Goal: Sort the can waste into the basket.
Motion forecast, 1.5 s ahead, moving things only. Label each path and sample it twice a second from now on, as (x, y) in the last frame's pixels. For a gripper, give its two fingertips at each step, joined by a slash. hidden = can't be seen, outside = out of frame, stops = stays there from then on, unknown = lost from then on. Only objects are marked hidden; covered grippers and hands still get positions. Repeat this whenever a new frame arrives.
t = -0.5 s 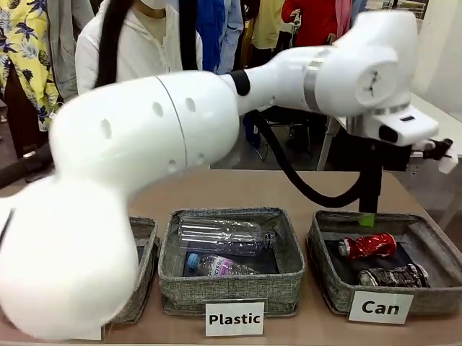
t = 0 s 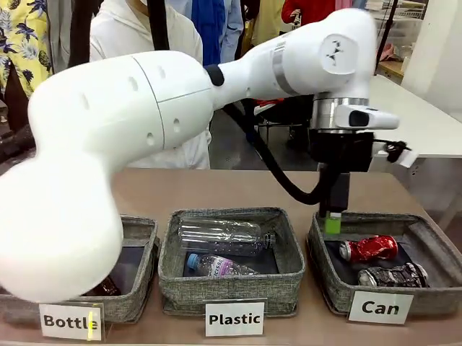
robot's left gripper: (333, 232)/(329, 219) (282, 196)/(273, 197) (178, 210)/(173, 222) (110, 245)/(100, 253)
robot's right gripper: outside outside/(450, 166) (421, 197)/(401, 184) (347, 206)/(329, 189)

